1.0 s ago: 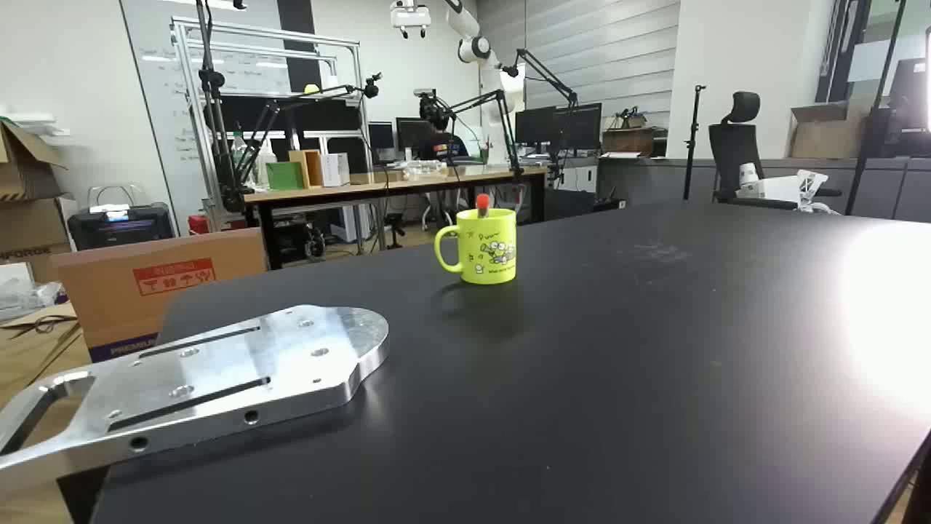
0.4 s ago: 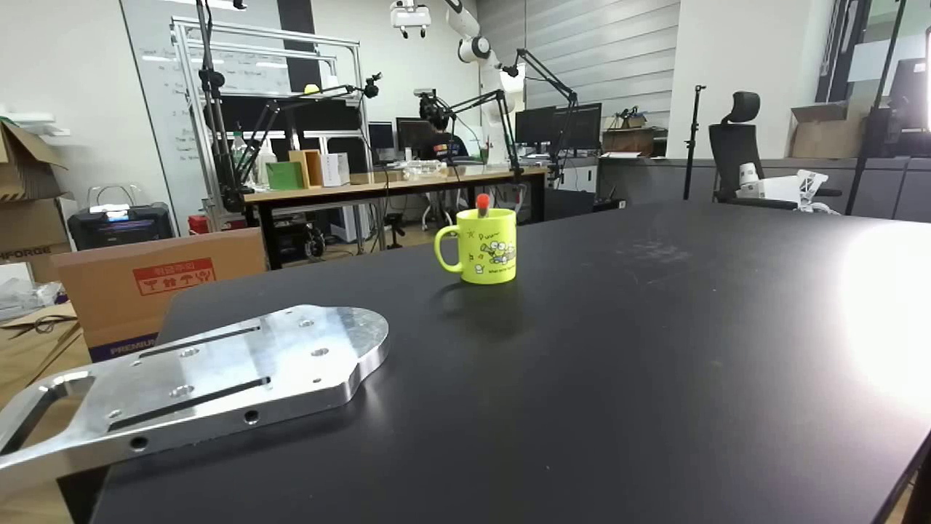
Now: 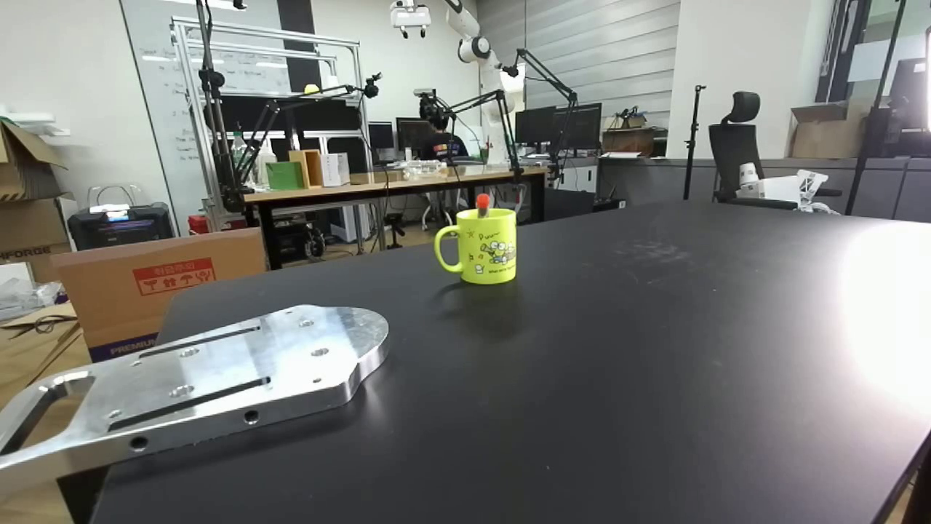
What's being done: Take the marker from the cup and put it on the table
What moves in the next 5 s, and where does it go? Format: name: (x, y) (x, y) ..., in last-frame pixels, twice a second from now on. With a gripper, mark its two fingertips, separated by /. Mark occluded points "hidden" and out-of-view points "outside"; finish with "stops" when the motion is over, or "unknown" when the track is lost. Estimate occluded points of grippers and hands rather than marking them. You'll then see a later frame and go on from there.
gripper: outside (891, 30)/(862, 15) (768, 76)/(763, 81) (734, 72)/(758, 82) (731, 71)/(757, 81) (730, 73)/(756, 83) (678, 87)/(695, 103) (590, 126)/(606, 148) (517, 150)/(537, 177) (486, 167)/(508, 195) (480, 187)/(498, 211)

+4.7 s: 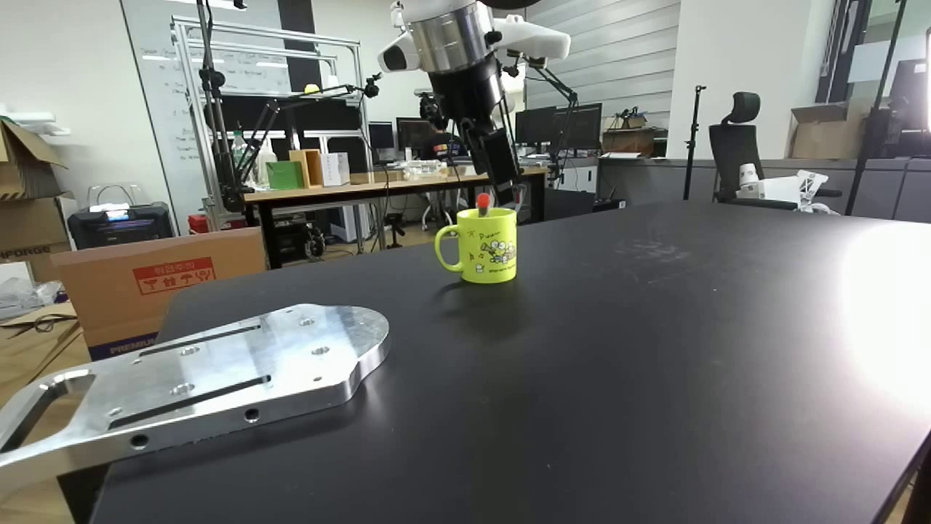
red and white marker: (487, 236) (486, 228) (485, 220) (489, 208) (552, 139) (619, 78) (743, 137) (824, 193) (834, 217) (821, 240) (809, 253)
gripper: (482, 172)/(504, 200) (481, 196)/(495, 214) (478, 211)/(483, 218) (475, 180)/(479, 187) (498, 77)/(501, 82) (609, 51)/(613, 55) (726, 116)/(732, 119) (793, 179)/(800, 182) (803, 204)/(810, 207) (804, 212)/(814, 217) (767, 172)/(783, 180)

